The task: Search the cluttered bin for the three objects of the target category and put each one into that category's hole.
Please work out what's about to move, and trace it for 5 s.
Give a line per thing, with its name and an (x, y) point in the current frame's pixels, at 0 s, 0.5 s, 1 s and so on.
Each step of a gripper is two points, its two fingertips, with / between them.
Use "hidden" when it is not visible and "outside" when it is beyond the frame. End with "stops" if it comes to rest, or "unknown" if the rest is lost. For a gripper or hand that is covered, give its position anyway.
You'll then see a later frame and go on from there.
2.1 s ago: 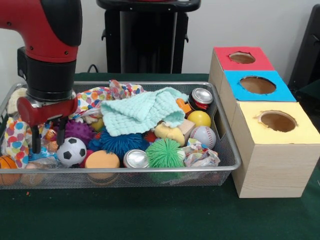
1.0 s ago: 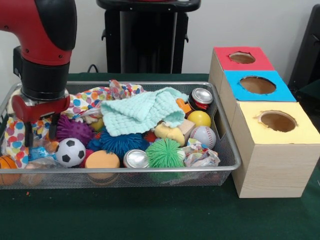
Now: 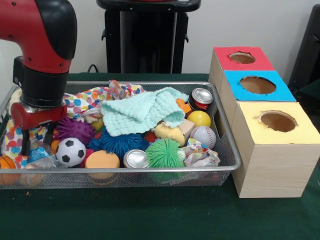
crushed clear plastic bottle: (42, 160) (43, 159) (45, 157) (48, 147) (52, 137) (64, 129) (87, 119) (138, 90) (173, 65) (192, 44) (213, 28)
small soccer ball: (71, 152) (71, 151) (72, 152) (75, 150) (71, 162) (67, 169) (64, 169) stops
gripper: (44, 150)/(28, 156) (40, 150)/(29, 154) (43, 148)/(31, 152) (47, 134)/(36, 137) (51, 117)/(40, 120) (58, 113)/(47, 116) (86, 100)/(76, 103) (131, 74)/(123, 77) (164, 51)/(156, 54) (183, 28)/(176, 31) (204, 11)/(197, 14)

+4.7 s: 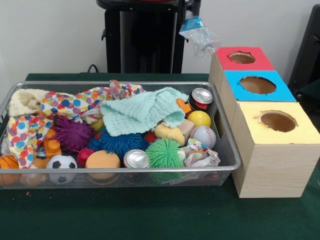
crushed clear plastic bottle: (199, 35) (220, 24) (226, 28) (233, 32) (245, 36) (256, 40) (269, 45) (279, 52) (269, 56) (257, 62) (250, 68)
gripper: (192, 20)/(185, 23) (211, 9)/(205, 11) (218, 12)/(212, 15) (226, 17)/(220, 19) (241, 22)/(234, 24) (250, 24)/(243, 26) (265, 25)/(258, 27) (271, 35)/(263, 37) (261, 39)/(253, 42) (252, 43)/(243, 45) (245, 51)/(237, 53)

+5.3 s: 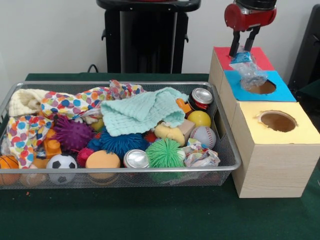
crushed clear plastic bottle: (249, 71) (250, 71) (254, 69) (258, 64) hidden hidden hidden hidden hidden hidden hidden
gripper: (243, 54)/(235, 56) (240, 57)/(233, 59) (246, 56)/(239, 57) (255, 48)/(245, 51) (260, 48)/(247, 50) (261, 47)/(247, 49) (242, 41)/(225, 42) (206, 36)/(185, 35) (159, 40)/(137, 39) (105, 53)/(81, 50) (80, 66)/(57, 63)

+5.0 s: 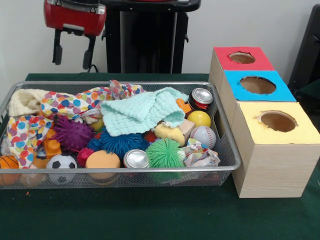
gripper: (80, 66)/(57, 62) (82, 78)/(61, 76) (81, 86)/(62, 85) (59, 86)/(40, 84) (41, 84)/(21, 82) (42, 90)/(23, 88) (50, 99)/(31, 98) (52, 105)/(33, 104) (54, 112)/(36, 112) (53, 120)/(36, 121) (51, 119)/(34, 120)

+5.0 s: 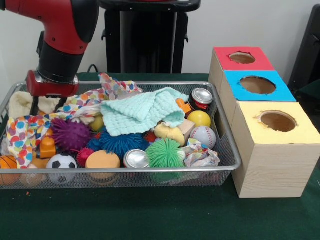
polka-dot tissue paper: (93, 101) (88, 97) (86, 93) (89, 98) stops
gripper: (51, 119)/(34, 120) (40, 102)/(23, 101) (30, 77)/(11, 75) (28, 77)/(10, 75) (42, 80)/(24, 79) (64, 81)/(48, 82) (73, 81)/(56, 82) (68, 78)/(51, 79) (67, 78)/(49, 78) (67, 80)/(49, 81) (64, 83)/(46, 83)

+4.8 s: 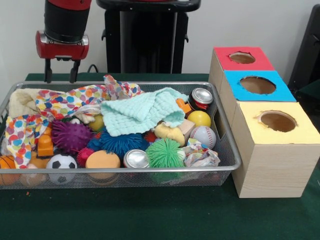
polka-dot tissue paper: (89, 98) (89, 98) (89, 98) (89, 98) (89, 98) (89, 98) (87, 96) (86, 93) (82, 92) (78, 91) (86, 91)
gripper: (67, 83)/(49, 83) (54, 83)/(36, 83) (42, 87)/(23, 86) (43, 92)/(24, 92) (47, 95)/(30, 96) (53, 98)/(36, 99) (52, 99)/(36, 101) (43, 103)/(27, 105) (34, 106)/(25, 107) (24, 107)/(24, 107) (39, 95)/(39, 95)

